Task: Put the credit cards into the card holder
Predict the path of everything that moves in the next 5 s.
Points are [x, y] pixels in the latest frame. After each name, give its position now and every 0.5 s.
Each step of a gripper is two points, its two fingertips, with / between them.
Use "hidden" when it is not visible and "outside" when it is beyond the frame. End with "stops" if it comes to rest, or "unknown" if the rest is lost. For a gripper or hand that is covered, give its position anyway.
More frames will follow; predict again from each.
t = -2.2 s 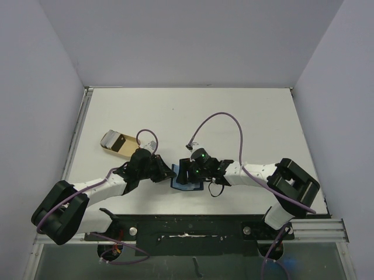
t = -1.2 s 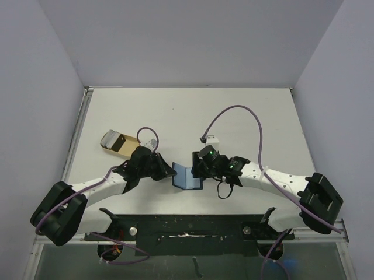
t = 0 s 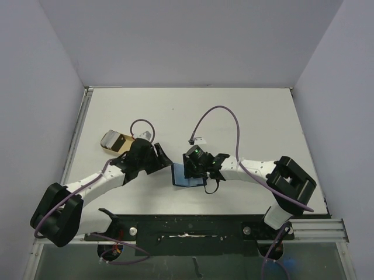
gold credit card: hidden hidden hidden hidden hidden [117, 143] [117, 143] [117, 143] [119, 143] [123, 140] [137, 137]
black credit card: [119, 143] hidden hidden [119, 143] [123, 146] [128, 148] [129, 148] [129, 148] stops
robot's left gripper: [163, 167]/[171, 163] [136, 145]/[147, 144] [115, 138]/[126, 139] [108, 139]/[119, 141] [106, 135]/[116, 138] [109, 137]/[119, 140] [111, 137]/[116, 139] [112, 137]/[115, 138] [116, 137]/[116, 137] [120, 135]/[120, 135] [140, 128]/[140, 128]
robot's right gripper: [185, 174]/[194, 173] [185, 171]/[193, 170] [184, 172]/[192, 171] [183, 174]/[191, 173] [184, 175]/[191, 174] [184, 174]/[192, 173] [185, 174]/[192, 173] [185, 175]/[192, 173] [185, 174]/[193, 173] [187, 175]/[195, 174] [195, 173]/[199, 173]

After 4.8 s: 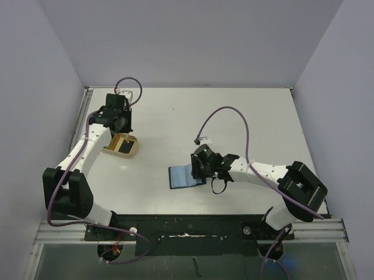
gold credit card: [127, 136] [156, 143] [173, 163] [179, 171] [183, 175] [185, 176] [186, 177] [188, 176] [189, 176] stops
robot's left gripper: [128, 128]/[128, 128] [154, 141]/[154, 141] [170, 160]/[170, 160] [179, 171]/[179, 171] [181, 172]/[181, 172] [183, 174]/[183, 174] [182, 175]/[182, 175] [183, 173]/[183, 173] [186, 174]/[186, 174] stops
robot's right gripper: [193, 174]/[198, 173] [196, 172]/[200, 172] [199, 176]/[202, 176] stops

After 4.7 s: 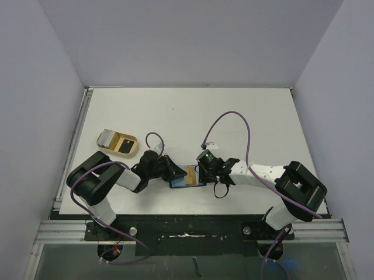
robot's left gripper: [187, 173]/[187, 173] [188, 173]/[188, 173] [189, 174]/[189, 174] [184, 171]/[187, 170] [186, 172]/[189, 171] [189, 173]/[192, 171] [191, 174]/[195, 172] [187, 172]/[191, 171] [187, 172]/[191, 171] [193, 171]/[196, 170] [191, 171]/[195, 171]

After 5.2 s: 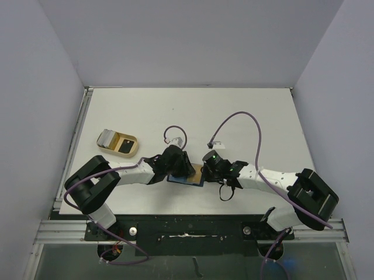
robot's left gripper: [189, 172]/[194, 171] [192, 173]/[196, 172] [194, 173]/[198, 172] [188, 163]/[194, 163] [145, 133]/[152, 133] [117, 129]/[124, 129] [112, 135]/[119, 136] [107, 136]/[114, 137] [107, 138]/[114, 139] [107, 138]/[112, 139] [108, 137]/[111, 138]

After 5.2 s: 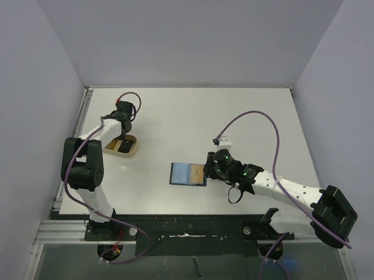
gold credit card: [115, 141] [121, 141] [138, 144] [155, 146] [169, 150] [176, 158] [176, 160] [187, 166] [191, 169] [192, 171] [193, 172]
robot's left gripper: [109, 137]/[111, 138] [115, 136]/[115, 136] [121, 133]/[121, 133] [141, 137]/[141, 137] [166, 149]/[166, 149] [171, 155]/[171, 155] [171, 159]/[172, 159] [167, 165]/[171, 164] [170, 175]/[172, 174] [174, 176]/[174, 176] [173, 179]/[174, 179]
robot's right gripper: [204, 170]/[206, 170] [205, 170]/[207, 170] [204, 169]/[208, 168] [194, 159]/[199, 159] [184, 153]/[188, 153] [181, 153]/[185, 153] [181, 152]/[181, 152] [189, 158]/[189, 158] [194, 159]/[194, 159] [194, 162]/[194, 162] [195, 165]/[195, 165]

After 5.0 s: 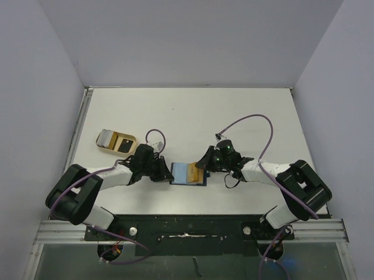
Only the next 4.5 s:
robot's right gripper: [196, 165]/[196, 165] [195, 166]/[195, 166] [194, 166]/[194, 166] [194, 167]/[194, 167] [193, 166]/[199, 169] [189, 168]/[196, 170] [188, 168]/[195, 171] [186, 168]/[194, 171] [183, 167]/[191, 170] [182, 167]/[189, 169]

